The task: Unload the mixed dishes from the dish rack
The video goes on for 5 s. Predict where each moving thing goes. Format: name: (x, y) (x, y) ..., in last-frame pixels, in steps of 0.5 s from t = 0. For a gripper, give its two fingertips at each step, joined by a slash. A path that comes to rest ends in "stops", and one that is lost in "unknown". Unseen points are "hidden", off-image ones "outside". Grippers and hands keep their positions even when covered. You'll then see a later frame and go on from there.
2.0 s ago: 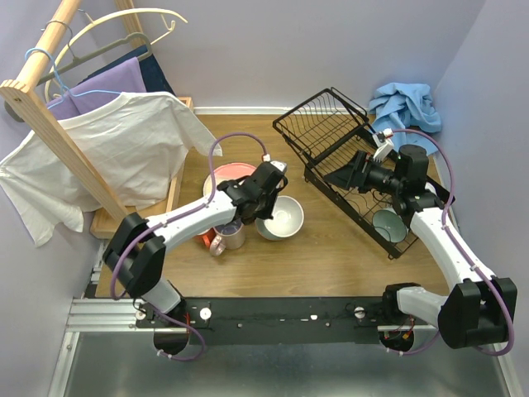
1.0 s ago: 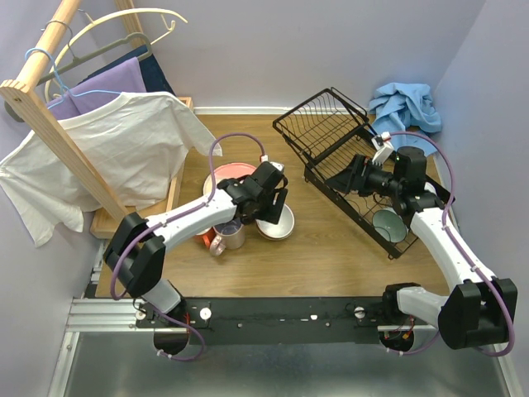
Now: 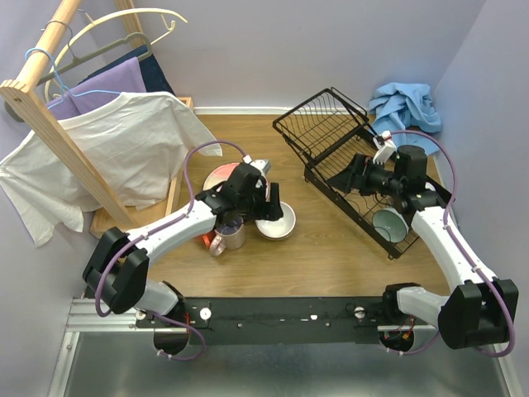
black wire dish rack: (360, 172) (360, 172) (360, 172) (360, 172) (352, 172) stops
white bowl with pale blue outside: (417, 199) (417, 199) (417, 199) (417, 199) (403, 205) (399, 207) stops
brown patterned bowl: (402, 212) (402, 212) (402, 212) (402, 212) (385, 215) (380, 216) stops
mint green bowl: (390, 225) (390, 225) (390, 225) (390, 225) (370, 226) (363, 226) stops
robot's left gripper: (261, 211)/(282, 214) (245, 190)/(269, 195) (213, 198)/(240, 206) (210, 197)/(238, 204) (209, 196)/(237, 203) (206, 195)/(234, 201) (204, 194)/(232, 200) (203, 194)/(232, 200) (205, 195)/(233, 202) stops
robot's right gripper: (328, 181)/(345, 182) (341, 162)/(365, 162) (350, 171)/(377, 169) (336, 212)/(360, 214) (309, 206)/(333, 209) (303, 172)/(329, 172) (387, 160)/(417, 164) (394, 185)/(423, 188) (386, 190)/(411, 193) (386, 193)/(409, 199) (386, 192)/(406, 196)

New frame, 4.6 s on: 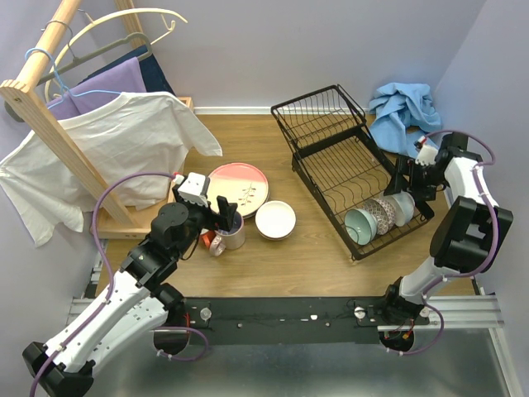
white bowl with pale blue outside: (397, 207) (398, 207) (400, 207) (402, 207) (404, 201) (402, 181) (379, 172) (345, 174) (329, 183) (323, 186) (306, 201)
robot's left gripper: (208, 195)/(235, 203) (209, 196)/(236, 204) (210, 196)/(237, 204) (211, 197)/(238, 205) (212, 197)/(239, 205) (217, 197)/(244, 206) (238, 186)/(263, 194) (273, 174)/(295, 180) (301, 178)/(319, 181) (316, 182)/(316, 182) (289, 189)/(289, 189)
robot's right gripper: (385, 194)/(407, 200) (386, 192)/(406, 196) (387, 191)/(407, 196) (389, 193)/(411, 197) (391, 186)/(414, 191) (393, 164)/(414, 172) (377, 157)/(392, 166) (349, 161)/(357, 169) (339, 169)/(343, 176) (337, 172)/(340, 179) (337, 176)/(349, 179)

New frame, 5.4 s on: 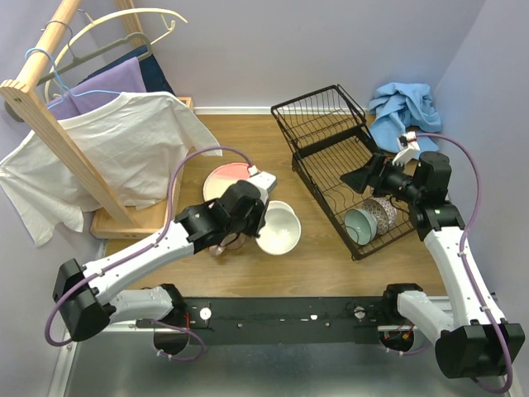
white bowl with pale blue outside: (278, 231) (261, 257) stops
brown patterned bowl: (378, 216) (378, 216) (378, 216) (378, 216) (378, 216) (378, 216) (378, 216) (379, 216) (382, 215) (385, 210) (380, 194)
robot's left gripper: (263, 222)/(263, 222) (245, 250)/(245, 250) (244, 250)/(251, 253) (236, 233)/(261, 241) (202, 201)/(230, 203) (203, 209)/(230, 214) (206, 205)/(233, 212) (206, 205)/(233, 212) (208, 205)/(235, 213) (209, 206)/(236, 213) (220, 194)/(246, 200)
robot's right gripper: (343, 176)/(361, 177) (350, 176)/(373, 178) (353, 176)/(378, 178) (355, 181)/(381, 183) (376, 190)/(400, 199) (378, 196)/(400, 206) (373, 198)/(392, 206) (373, 199)/(390, 206) (375, 201)/(389, 206) (377, 194)/(395, 198) (378, 174)/(395, 181)

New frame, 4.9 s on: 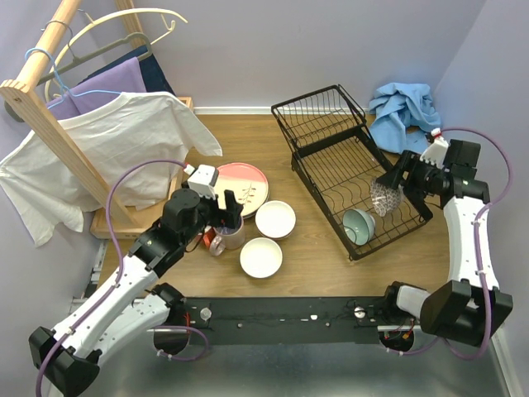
brown patterned bowl: (386, 197) (358, 185) (335, 188) (331, 187) (319, 187) (286, 201) (263, 241) (261, 255) stops
robot's left gripper: (215, 199)/(242, 205) (249, 183)/(274, 189) (293, 176)/(316, 182) (311, 181)/(316, 182) (312, 183)/(312, 183) (270, 196)/(270, 196) (243, 239)/(243, 239) (246, 250)/(246, 250) (245, 246)/(257, 251) (238, 233)/(263, 243) (212, 209)/(239, 212)
robot's right gripper: (379, 180)/(397, 186) (359, 169)/(370, 176) (341, 171)/(347, 178) (334, 171)/(339, 178) (334, 172)/(342, 180) (337, 177)/(352, 181) (343, 180)/(364, 183) (347, 182)/(370, 183) (349, 185)/(372, 186) (348, 194)/(372, 197) (356, 201)/(379, 211)

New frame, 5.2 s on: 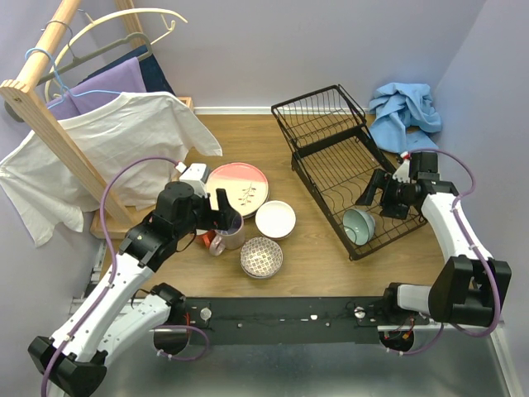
mint green bowl: (359, 227) (359, 227) (359, 227) (359, 226) (362, 221) (365, 217) (361, 205) (345, 187) (330, 182) (319, 185) (303, 190)
robot's left gripper: (208, 208)/(235, 212) (212, 207)/(238, 212) (216, 207)/(241, 213) (219, 206)/(244, 212) (224, 205)/(248, 210) (227, 203)/(251, 207) (234, 199)/(257, 203) (264, 182)/(285, 185) (303, 178)/(322, 180) (319, 179)/(319, 179) (296, 185)/(296, 185)
robot's right gripper: (357, 203)/(379, 213) (353, 211)/(374, 222) (352, 211)/(372, 221) (352, 211)/(370, 219) (354, 212)/(372, 219) (359, 206)/(377, 213) (357, 194)/(373, 202) (350, 173)/(360, 181) (339, 174)/(344, 182) (340, 171)/(343, 179) (339, 171)/(349, 177)

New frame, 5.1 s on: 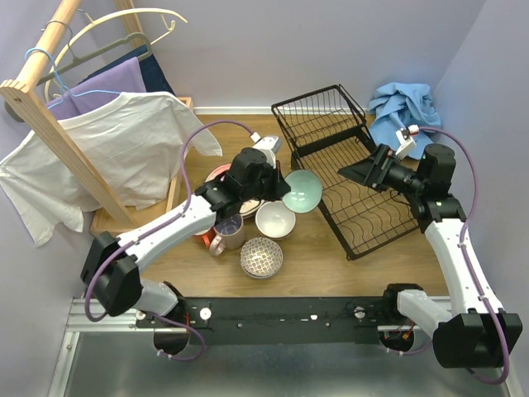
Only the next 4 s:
mint green bowl: (301, 191) (274, 230) (264, 253) (261, 255) stops
robot's left gripper: (289, 188)/(289, 188) (256, 232)/(256, 232) (250, 247)/(250, 247) (246, 244)/(262, 252) (242, 233)/(268, 243) (211, 169)/(239, 166) (139, 180)/(170, 168) (109, 222)/(143, 210) (103, 244)/(136, 232)
robot's right gripper: (340, 170)/(351, 176) (342, 172)/(358, 177) (342, 173)/(359, 179) (342, 177)/(360, 182) (345, 179)/(364, 183) (348, 161)/(370, 166) (397, 142)/(427, 154) (423, 170)/(456, 182) (408, 193)/(438, 201)

